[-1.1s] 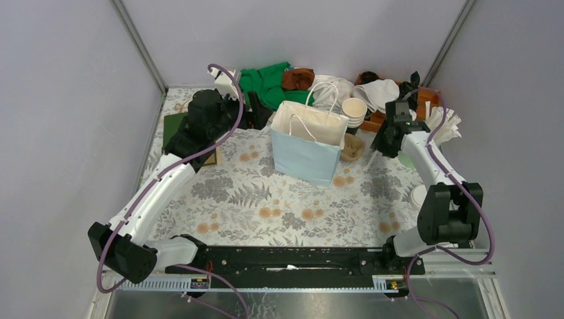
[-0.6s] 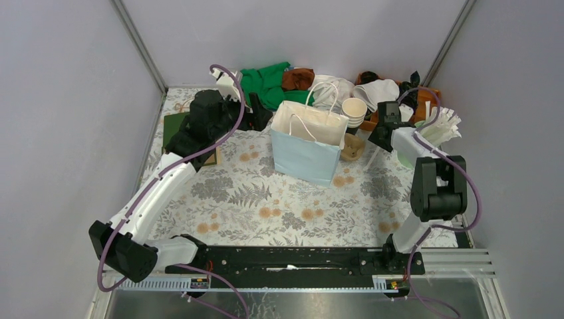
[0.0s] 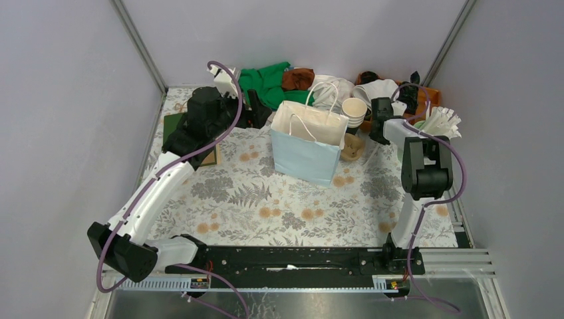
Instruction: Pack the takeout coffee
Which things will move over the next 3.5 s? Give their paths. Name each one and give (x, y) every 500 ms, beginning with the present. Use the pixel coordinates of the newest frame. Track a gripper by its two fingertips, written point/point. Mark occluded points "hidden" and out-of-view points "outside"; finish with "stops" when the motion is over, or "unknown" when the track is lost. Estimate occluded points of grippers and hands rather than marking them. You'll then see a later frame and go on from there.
white paper-wrapped straw: (374, 155) (388, 116) (349, 50) (307, 70) hidden hidden hidden hidden
robot's left gripper: (249, 106)/(270, 109) (251, 107)/(272, 110) (251, 105)/(273, 108) (245, 103)/(267, 106) (243, 103)/(266, 107) (222, 133)/(246, 128) (201, 161)/(224, 151) (193, 160)/(217, 153)
robot's right gripper: (381, 140)/(383, 141) (399, 102)/(400, 103) (338, 58)/(342, 57) (300, 80)/(309, 73) (318, 97)/(344, 87) (357, 157)/(384, 155) (361, 164)/(383, 168) (365, 156)/(383, 156)

